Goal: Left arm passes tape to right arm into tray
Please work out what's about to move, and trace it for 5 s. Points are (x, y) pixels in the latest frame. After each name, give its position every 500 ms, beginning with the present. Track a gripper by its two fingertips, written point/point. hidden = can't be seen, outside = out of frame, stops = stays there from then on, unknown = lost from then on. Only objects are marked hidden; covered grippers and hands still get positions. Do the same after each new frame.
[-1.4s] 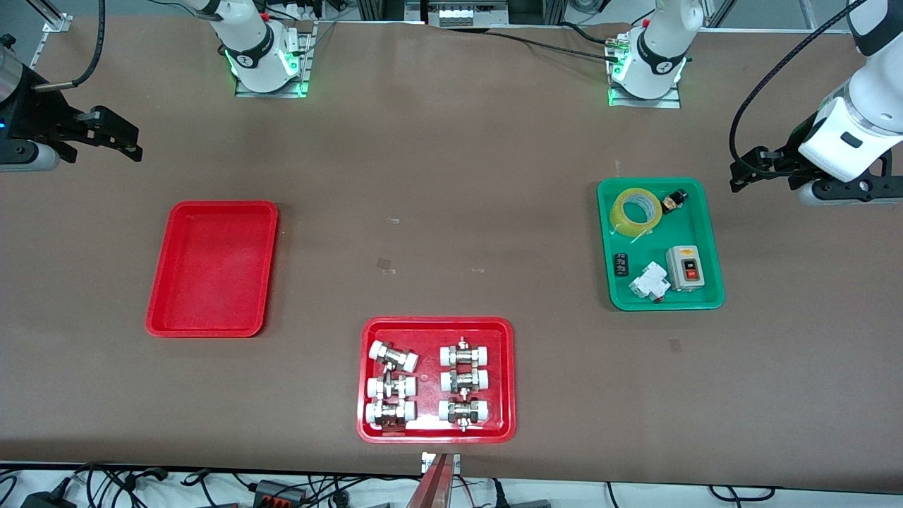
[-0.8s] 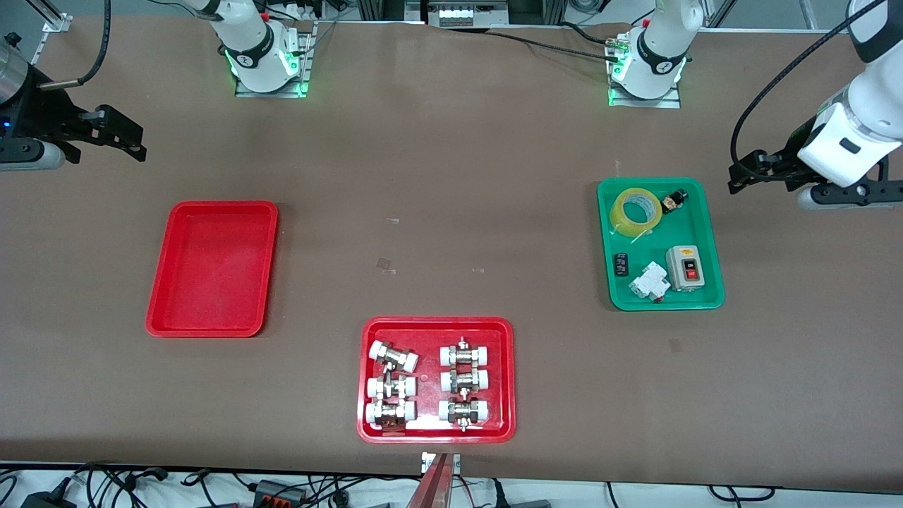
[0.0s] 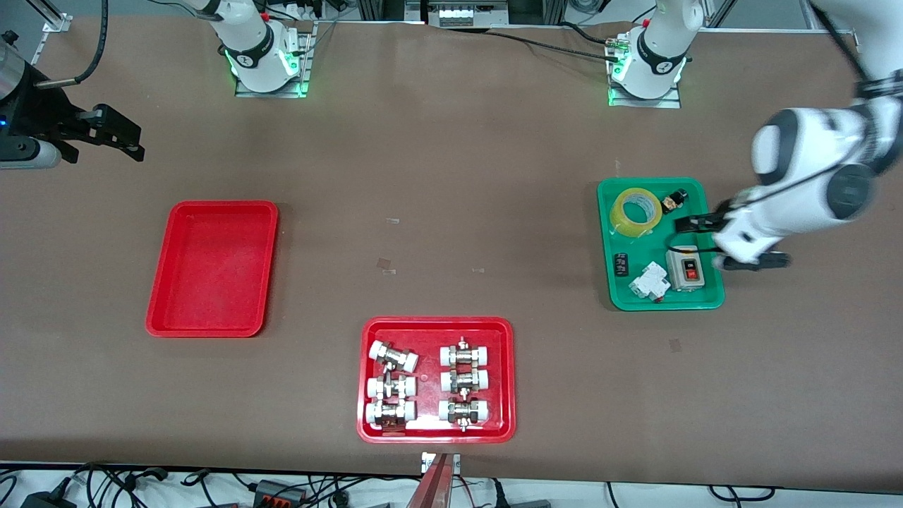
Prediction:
yellow tape roll: (636, 212) (636, 212) (636, 212) (639, 212) (645, 212) (671, 191) (562, 230) (475, 242) (396, 255) (387, 267) (385, 270)
robot's left gripper: (677, 229)/(716, 227) (641, 217)/(677, 216) (636, 219)/(668, 218) (646, 219)/(657, 219) (660, 212)/(669, 212) (693, 190)/(705, 191) (579, 235)/(588, 239) (467, 245)/(475, 247) (413, 249)/(421, 246) (399, 259)/(406, 255) (398, 258)/(405, 254)
robot's right gripper: (78, 157)/(139, 156) (78, 157)/(139, 156) (77, 156)/(138, 154) (77, 156)/(138, 154) (77, 156)/(139, 155) (79, 157)/(140, 156) (95, 159)/(153, 157) (151, 171)/(193, 162) (236, 234)/(262, 227) (325, 257)/(354, 248) (352, 271)/(383, 263)

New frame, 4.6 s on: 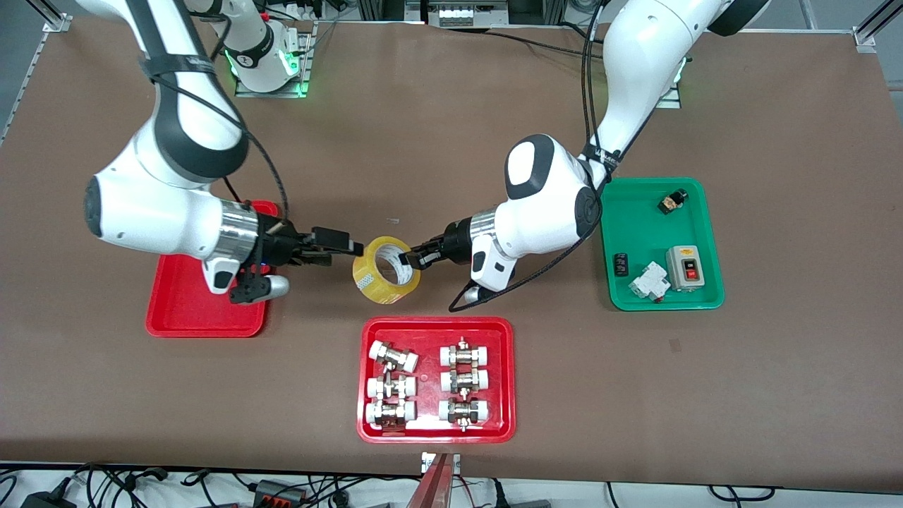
yellow tape roll: (385, 270) (385, 270) (385, 270) (385, 272) (318, 273) (266, 269) (234, 258) (224, 259) (221, 265) (218, 271) (217, 272)
robot's left gripper: (399, 259)/(406, 255) (398, 258)/(405, 254) (399, 259)/(406, 255) (418, 272)/(434, 262) (564, 260)/(605, 245) (656, 236)/(707, 223) (686, 233)/(739, 225) (724, 214)/(777, 206) (724, 191)/(777, 189) (712, 187)/(766, 186) (712, 189)/(767, 187)
robot's right gripper: (331, 260)/(361, 251) (353, 272)/(383, 264) (361, 273)/(380, 267) (362, 274)/(380, 269) (313, 278)/(329, 274) (225, 266)/(235, 259) (205, 258)/(212, 248) (198, 269)/(214, 251) (178, 281)/(207, 257) (149, 242)/(193, 227) (113, 177)/(166, 171)

